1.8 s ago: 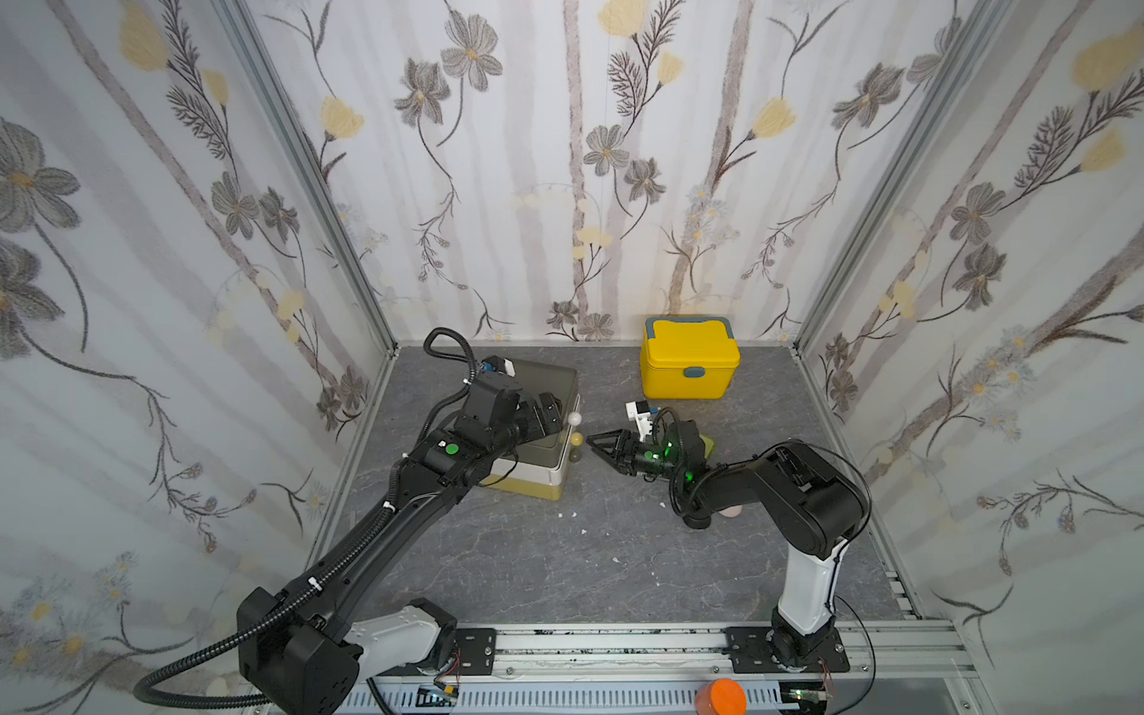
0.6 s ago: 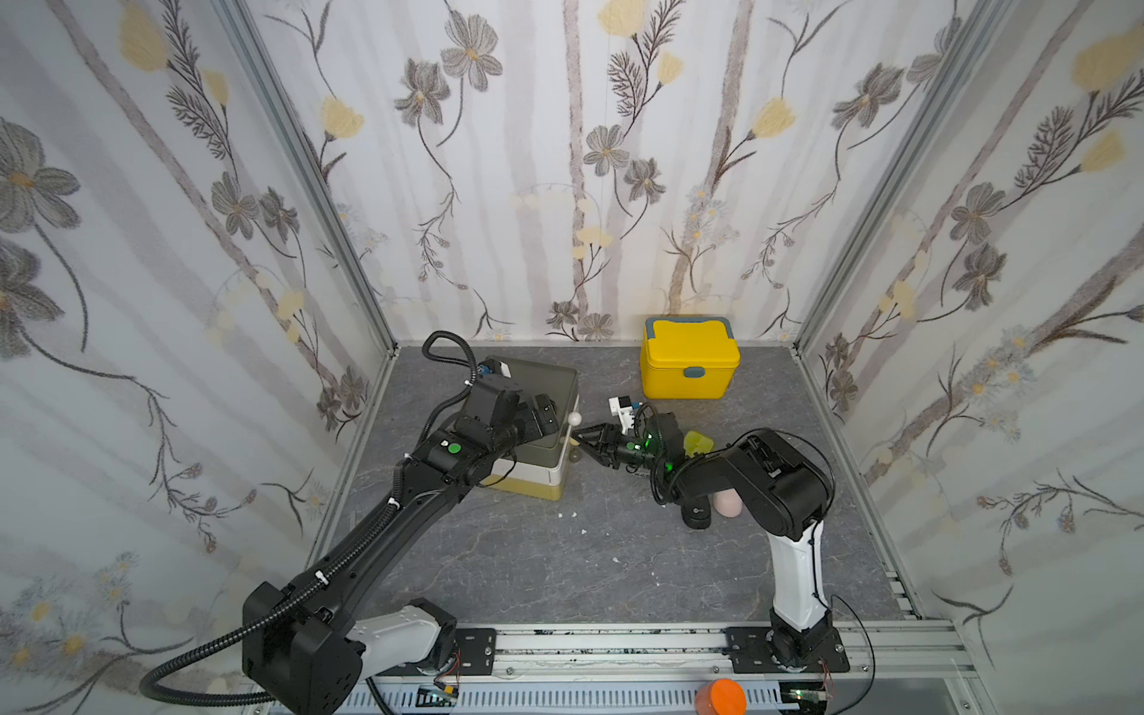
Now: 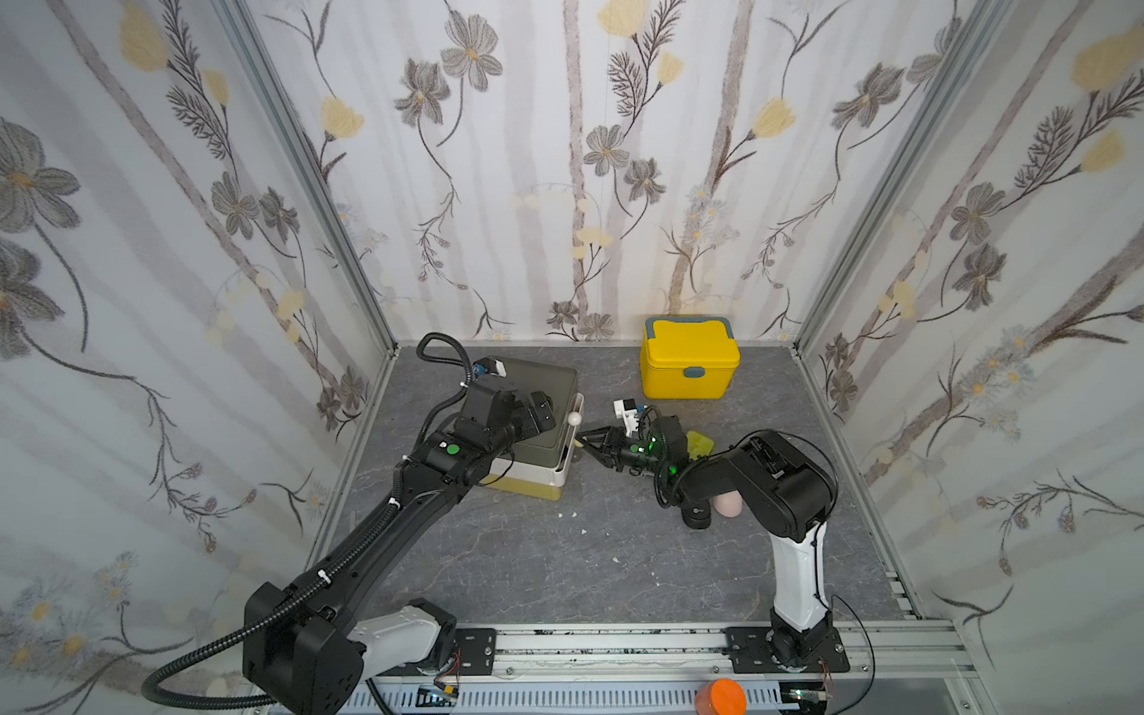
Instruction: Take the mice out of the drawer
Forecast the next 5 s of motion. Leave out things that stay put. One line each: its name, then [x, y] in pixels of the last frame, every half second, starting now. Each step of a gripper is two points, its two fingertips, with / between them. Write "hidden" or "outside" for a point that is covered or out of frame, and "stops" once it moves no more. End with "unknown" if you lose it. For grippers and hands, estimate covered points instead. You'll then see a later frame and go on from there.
white drawer with yellow knob: [543, 438] [567, 440] [584, 442] [599, 443] stops
black computer mouse: hidden [565, 436] [582, 437] [595, 438] stops
black computer mouse: hidden [574, 459] [592, 461] [606, 463] stops
robot's left gripper: [505, 417]/[548, 402] [503, 416]/[546, 401] [501, 416]/[544, 400] [500, 418]/[543, 402] [498, 407]/[541, 391] [495, 419]/[538, 405] [489, 439]/[532, 429] stops
robot's right gripper: [577, 437]/[579, 442] [603, 441]/[605, 446] [632, 445]/[634, 451] [638, 445]/[642, 453] [648, 428]/[663, 438] [647, 406]/[674, 402] [602, 419]/[627, 393] [598, 438]/[615, 407] [597, 448]/[611, 416] stops

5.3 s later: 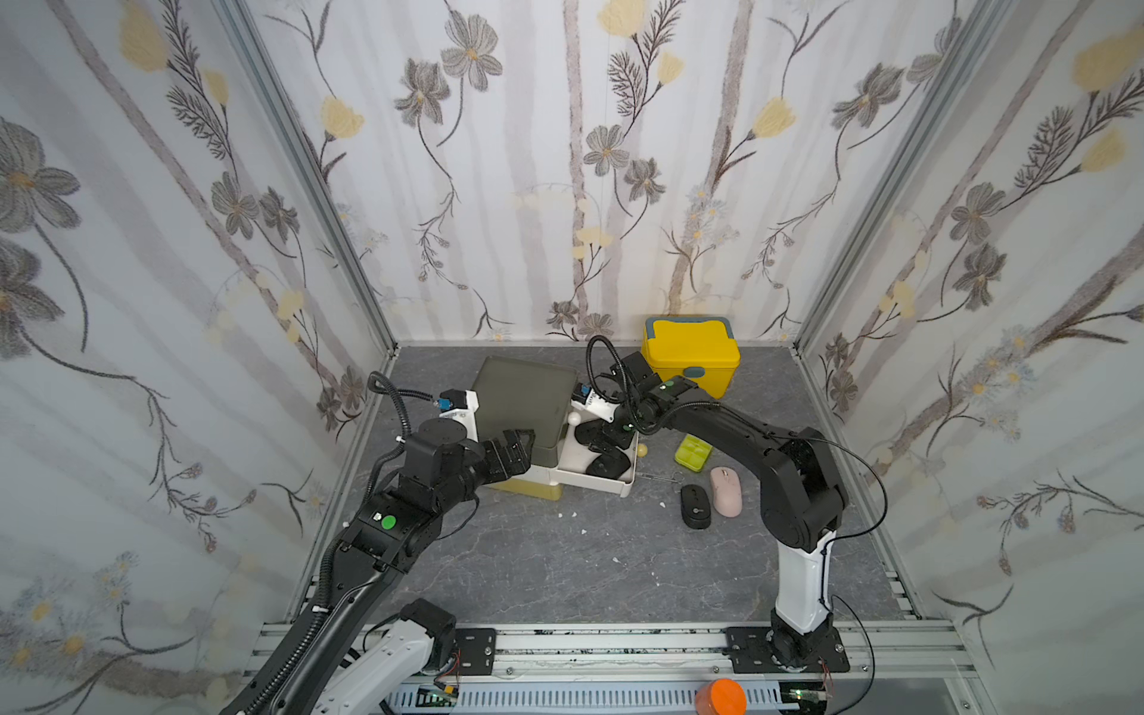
black computer mouse: [595, 433] [597, 431] [595, 427] [594, 425] [593, 425] [592, 424] [605, 414] [628, 428] [650, 475] [666, 514] [659, 518]
robot's left gripper: [489, 444]/[533, 434] [490, 442]/[533, 432] [492, 442]/[535, 431] [493, 441]/[536, 431] [493, 441]/[536, 430] [494, 441]/[536, 430] [493, 437]/[536, 427] [512, 438]/[553, 430] [541, 450]/[580, 445] stops
robot's right gripper: [591, 448]/[606, 416] [593, 442]/[607, 415] [592, 441]/[605, 417] [591, 439]/[603, 418] [587, 439]/[600, 417] [587, 436]/[597, 418] [599, 430]/[611, 413] [638, 421]/[658, 412] [657, 477]/[681, 474] [653, 518]/[677, 516] [648, 518]/[673, 517]

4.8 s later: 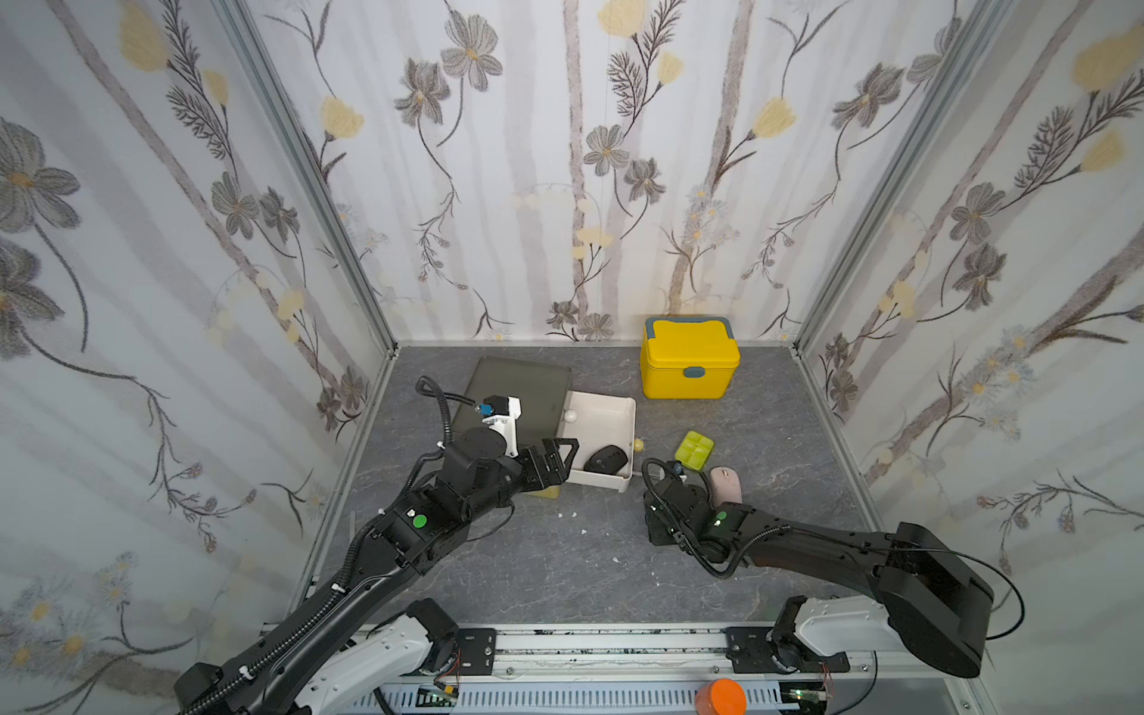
robot's left gripper: [536, 451]/[576, 443] [534, 451]/[575, 443] [534, 451]/[575, 443] [533, 450]/[575, 443] [532, 444]/[574, 437] [512, 455]/[554, 442] [505, 467]/[545, 452] stops
robot's right gripper: [649, 518]/[674, 516] [648, 519]/[673, 519] [647, 517]/[672, 517] [642, 513]/[672, 514] [649, 496]/[682, 498] [613, 460]/[643, 443] [596, 461]/[617, 432] [598, 467]/[614, 436] [594, 462]/[607, 435] [596, 445]/[611, 416] [604, 461]/[619, 433]

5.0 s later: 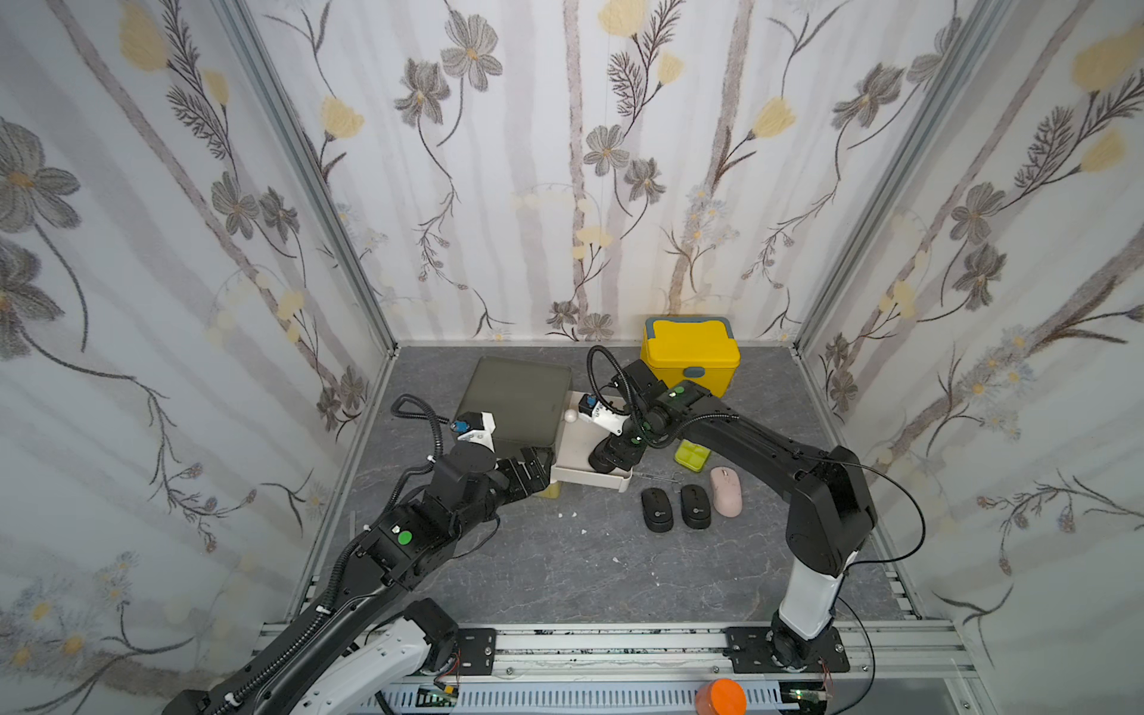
robot's left gripper: [509, 466]/[550, 451] [509, 464]/[549, 449] [507, 463]/[548, 448] [508, 463]/[549, 449] [505, 463]/[546, 447] [503, 460]/[543, 444] [495, 460]/[534, 441] [490, 456]/[528, 435] stops
robot's right gripper: [604, 461]/[619, 433] [602, 456]/[615, 430] [602, 468]/[616, 439] [600, 462]/[612, 437] [600, 450]/[613, 427] [599, 457]/[612, 431] [598, 450]/[612, 424] [596, 450]/[611, 425] stops

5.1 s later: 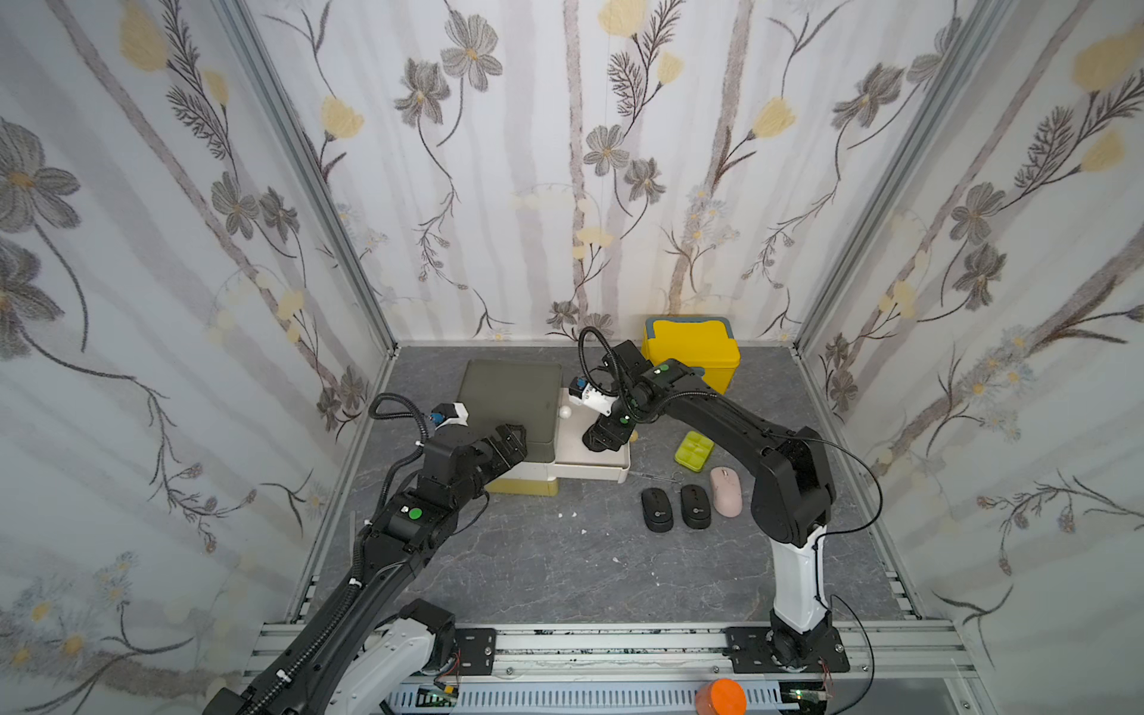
robot's left gripper: [486, 452]/[522, 429] [481, 441]/[515, 417] [478, 439]/[511, 414] [478, 438]/[511, 413] [478, 437]/[511, 413] [476, 418]/[512, 398] [551, 371]/[595, 387] [591, 391]/[616, 420] [593, 414]/[613, 438] stops
robot's right gripper: [594, 443]/[608, 418] [592, 447]/[606, 418] [591, 445]/[604, 417] [590, 445]/[601, 419] [590, 438]/[598, 417] [604, 423]/[621, 405] [635, 425]/[657, 433] [631, 415]/[650, 431] stops

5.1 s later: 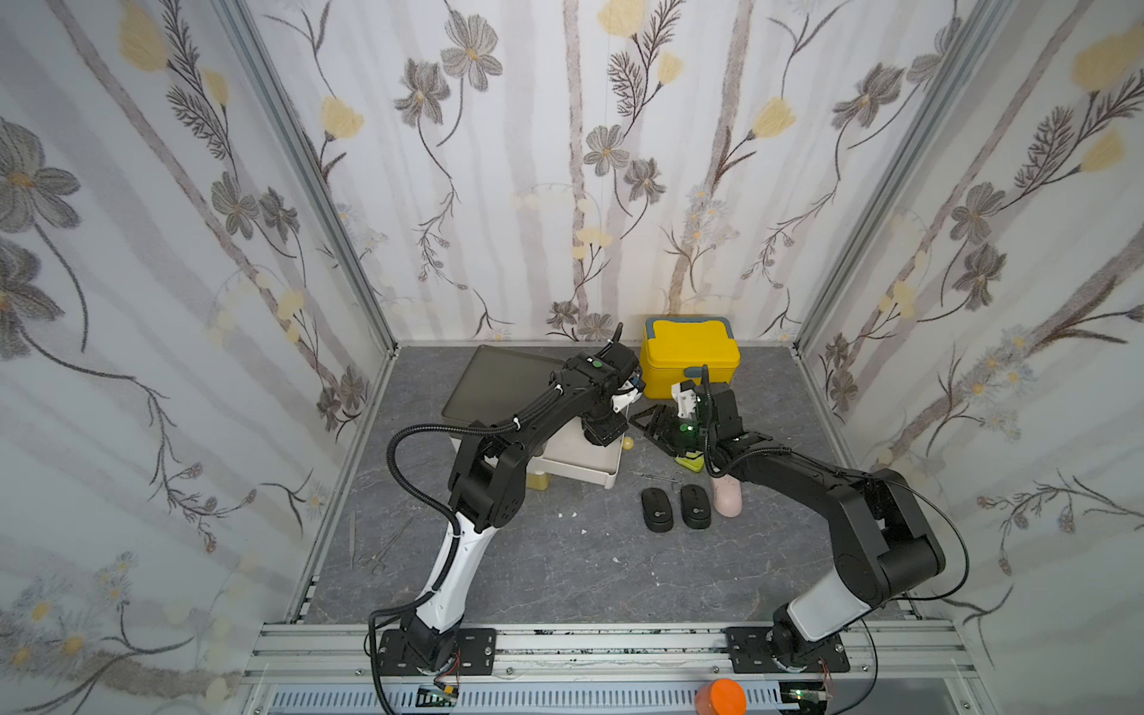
black computer mouse: [602, 427] [602, 425] [602, 405] [615, 450] [626, 485] [638, 519] [631, 520] [627, 518] hidden [627, 518] [627, 518]
robot's left gripper: [593, 420]/[611, 441] [592, 421]/[608, 439] [590, 402]/[611, 417] [598, 444]/[627, 450] [609, 534]/[639, 535] [622, 540]/[650, 541] [610, 531]/[637, 530] [612, 526]/[648, 526] [613, 518]/[661, 522] [549, 439]/[595, 433] [475, 399]/[519, 385]
robot's right gripper: [631, 420]/[644, 433] [631, 419]/[645, 433] [641, 409]/[654, 423] [658, 430]/[673, 442] [674, 451]/[689, 463] [683, 453]/[698, 467] [685, 453]/[700, 467] [685, 453]/[700, 467] [681, 443]/[695, 456] [635, 441]/[648, 451] [600, 431]/[612, 440]

